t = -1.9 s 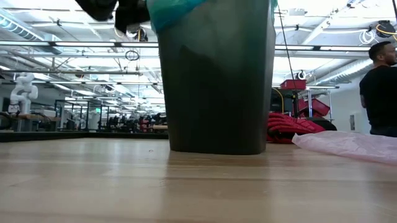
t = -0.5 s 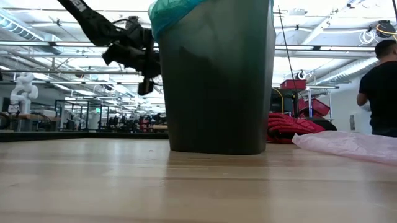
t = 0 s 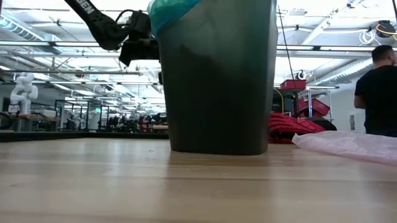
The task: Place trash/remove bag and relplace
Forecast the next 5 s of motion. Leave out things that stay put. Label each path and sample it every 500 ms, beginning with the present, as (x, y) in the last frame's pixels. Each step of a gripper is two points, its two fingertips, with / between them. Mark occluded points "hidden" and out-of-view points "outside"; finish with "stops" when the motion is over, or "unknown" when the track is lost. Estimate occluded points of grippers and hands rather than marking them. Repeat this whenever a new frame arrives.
green trash bag: (210, 43) (212, 42) (212, 42) (212, 42) (212, 42) (212, 42) (212, 42) (212, 42) (211, 33) (212, 36) (212, 40)
robot's left gripper: (192, 47)/(192, 47) outside outside (164, 38)/(164, 38) (170, 9)/(170, 9) outside outside outside outside outside outside
robot's right gripper: outside outside outside/(226, 3) outside/(225, 4) (232, 2)/(234, 17) (229, 15)/(231, 22) (226, 16)/(226, 16) (219, 2)/(219, 2) outside outside outside

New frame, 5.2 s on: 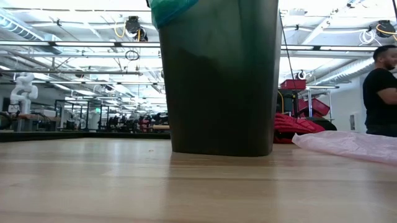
robot's right gripper: outside/(228, 1) (227, 11)/(230, 19) outside outside outside outside outside outside outside outside outside

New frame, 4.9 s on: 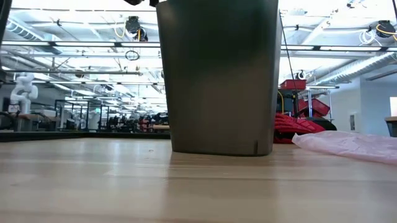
dark gray trash bin: (220, 72) (220, 72) (220, 72) (220, 72) (220, 72) (220, 72) (220, 72) (220, 72) (219, 72) (215, 73) (213, 74)
robot's left gripper: outside outside outside outside outside outside outside outside (191, 4)/(191, 4) (184, 15)/(184, 15) (183, 16)/(183, 16)

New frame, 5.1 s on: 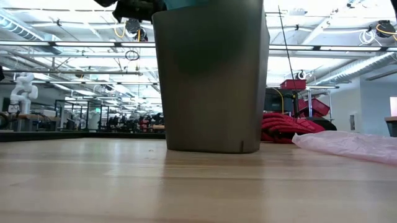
robot's left gripper: (183, 16)/(183, 16) (186, 11)/(186, 11) (190, 12)/(190, 12) (187, 21)/(187, 21) (186, 10)/(186, 10) (172, 10)/(173, 3) (158, 16)/(161, 9) outside outside outside outside

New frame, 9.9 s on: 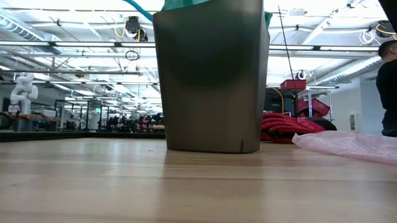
green trash bag: (209, 22) (209, 21) (209, 21) (209, 20) (210, 19) (209, 17) (209, 15) (209, 9) (207, 7) (205, 4) (205, 3)
robot's right gripper: outside (193, 1)/(193, 1) (189, 6)/(189, 6) outside outside (163, 4)/(183, 22) (170, 15)/(171, 15) (173, 8)/(173, 8) outside outside outside

